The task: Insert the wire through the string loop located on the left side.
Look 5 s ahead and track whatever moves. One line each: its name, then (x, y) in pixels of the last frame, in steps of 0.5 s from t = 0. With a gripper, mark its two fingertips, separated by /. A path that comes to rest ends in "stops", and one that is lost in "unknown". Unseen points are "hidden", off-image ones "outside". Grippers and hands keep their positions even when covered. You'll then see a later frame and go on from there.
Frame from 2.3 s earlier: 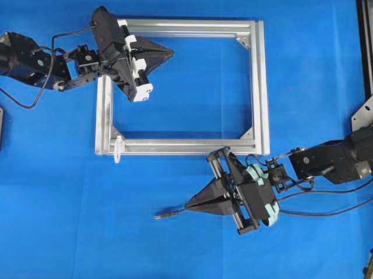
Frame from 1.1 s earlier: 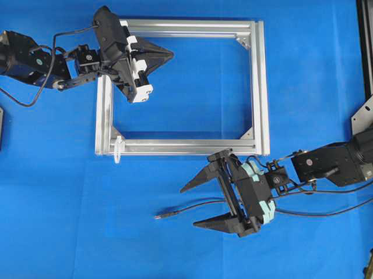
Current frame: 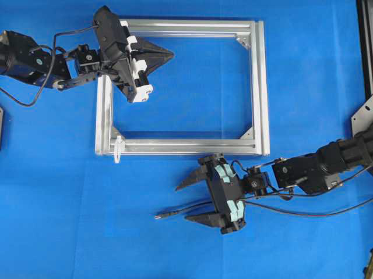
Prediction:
black wire with plug: (264, 209) (263, 203) (262, 200) (261, 199) (261, 199) (261, 199) (261, 191) (261, 171) (257, 161) (249, 165) (246, 167)
robot's right gripper: (186, 220)/(180, 192) (183, 207)/(183, 206) (184, 207)/(184, 206) (183, 207)/(182, 206) (182, 207)/(182, 206) (183, 207)/(182, 206) (182, 193)/(182, 192) (179, 144)/(179, 143) (179, 142)/(179, 141) (153, 145)/(153, 144) (153, 147)/(153, 146)

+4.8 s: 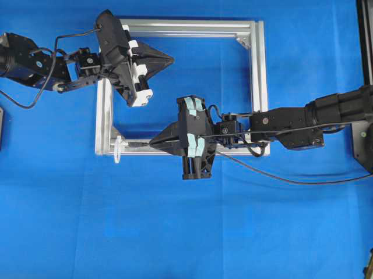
black wire with plug: (246, 166) (246, 167) (246, 167) (246, 167) (241, 170) (237, 173) (232, 176) stops
robot's left gripper: (173, 59)/(174, 61) (173, 59)/(174, 61) (173, 59)/(174, 61) (173, 59)/(174, 61) (173, 59)/(174, 61) (173, 59)/(174, 61) (173, 59)/(174, 61) (173, 60)/(174, 62) (153, 78)/(154, 80) (112, 78)/(113, 81) (106, 81)/(106, 84)
robot's right gripper: (153, 145)/(153, 145) (153, 147)/(153, 146) (153, 148)/(153, 147) (153, 148)/(153, 147) (153, 148)/(153, 147) (142, 153)/(142, 152) (122, 154)/(122, 153) stops

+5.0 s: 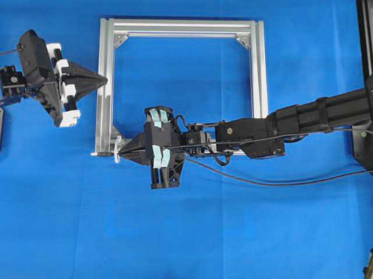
black wire with plug: (232, 177) (232, 177) (232, 177) (232, 177) (232, 178) (232, 178) (232, 178) (232, 178) (231, 179) (228, 180) (226, 182)
robot's left gripper: (105, 80)/(106, 82) (101, 141)/(101, 144) (97, 166)/(96, 169) (101, 157)/(95, 176) (106, 143)/(97, 181) (105, 144)/(96, 182) (109, 145)/(102, 182) (109, 146)/(102, 182) (107, 157)/(105, 168) (106, 159)/(105, 164) (103, 158)/(102, 164)
robot's right gripper: (121, 155)/(121, 154) (121, 156)/(121, 155) (121, 155)/(121, 155) (121, 156)/(121, 155) (121, 158)/(121, 157) (121, 158)/(121, 157) (121, 158)/(121, 157) (121, 158)/(121, 157) (121, 159)/(121, 158) (121, 165)/(121, 151) (125, 176)/(126, 136)

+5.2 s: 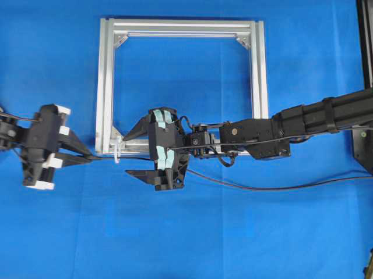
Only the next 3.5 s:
black wire with plug: (224, 183) (211, 184) (208, 183) (224, 174) stops
robot's left gripper: (92, 156)/(91, 161) (59, 150)/(58, 156) (54, 149)/(53, 155) (55, 134)/(49, 168) (56, 125)/(51, 157) (55, 114)/(50, 147) stops
robot's right gripper: (125, 176)/(126, 137) (125, 177)/(126, 137) (125, 177)/(126, 138) (125, 178)/(126, 138) (122, 173)/(123, 130) (122, 168)/(122, 123) stops

